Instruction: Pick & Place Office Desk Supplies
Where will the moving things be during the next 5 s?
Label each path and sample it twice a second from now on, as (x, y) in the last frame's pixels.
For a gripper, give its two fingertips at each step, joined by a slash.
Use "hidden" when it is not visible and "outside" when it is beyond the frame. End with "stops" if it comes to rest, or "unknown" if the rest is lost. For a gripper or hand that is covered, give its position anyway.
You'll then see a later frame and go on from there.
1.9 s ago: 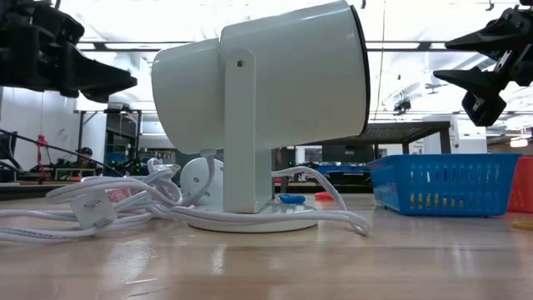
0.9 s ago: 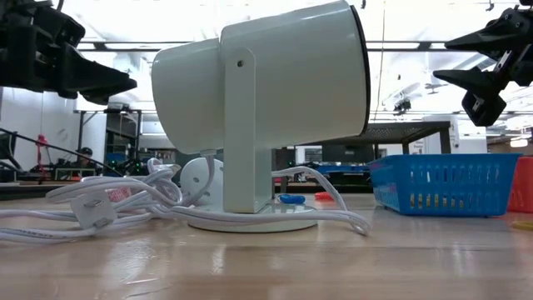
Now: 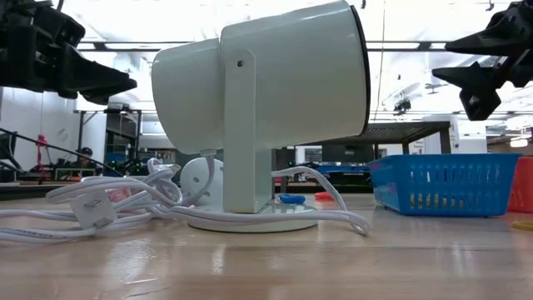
robot's right gripper: (445, 50)/(434, 72) (446, 33)/(433, 57) outside/(432, 22) (420, 8)/(416, 31) outside/(430, 23) (479, 38)/(482, 52) outside outside outside outside outside

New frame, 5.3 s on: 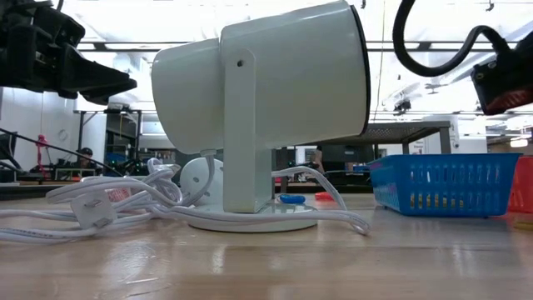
tan knotted rubber band: (525, 225) (525, 225) hidden (513, 205) (496, 138) (482, 97) (445, 89) (432, 99) (432, 117) (433, 161) (436, 193)
robot's right gripper: outside outside outside outside (521, 130)/(521, 130) (468, 73)/(468, 73) (445, 62)/(445, 62) (419, 71)/(419, 71) (419, 88)/(419, 88) (426, 138)/(426, 138) (429, 162)/(429, 162)

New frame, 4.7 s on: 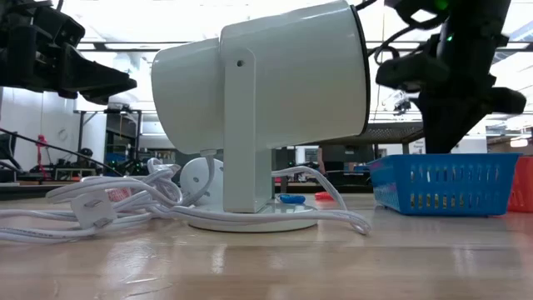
tan knotted rubber band: (435, 187) (436, 196) (440, 201) stops
robot's right gripper: (432, 159)/(432, 159) (433, 167)/(433, 167) (442, 185)/(442, 185) (437, 183)/(437, 183) (428, 178)/(433, 179) (417, 171)/(431, 175) (388, 138)/(400, 143) (367, 85)/(377, 91) (385, 11)/(386, 22) (399, 13)/(395, 23) (426, 18)/(421, 29)

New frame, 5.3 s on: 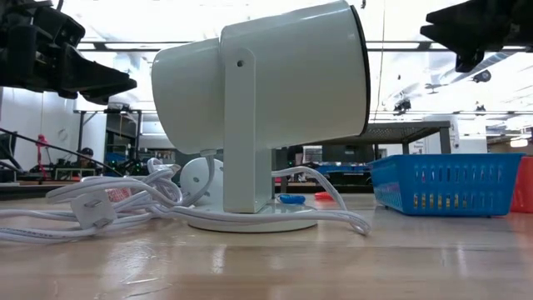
robot's right gripper: (426, 19)/(421, 30) (423, 23)/(418, 33) (422, 20)/(417, 28) (407, 47)/(407, 53) (431, 29)/(427, 37) (522, 47)/(513, 53) outside outside outside outside outside

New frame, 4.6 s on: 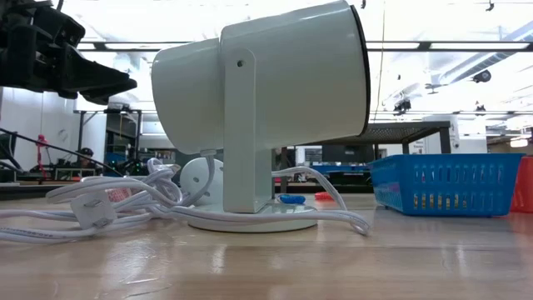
robot's right gripper: outside outside outside outside (523, 125)/(525, 133) (487, 106)/(473, 108) outside/(523, 123) outside/(531, 125) outside outside/(524, 127) (480, 114)/(486, 120)

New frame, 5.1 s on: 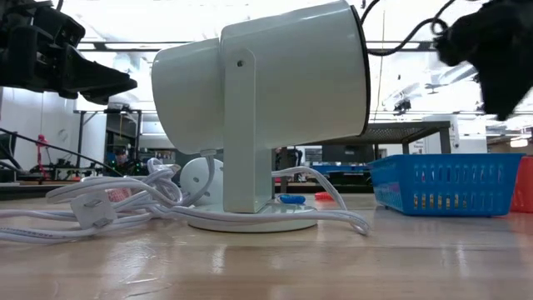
blue plastic basket: (446, 184) (446, 184) (446, 184) (446, 184) (446, 184) (446, 184) (446, 184) (446, 184) (446, 184) (439, 184) (435, 184)
robot's right gripper: (491, 113)/(502, 119) outside outside outside outside outside outside outside outside outside outside

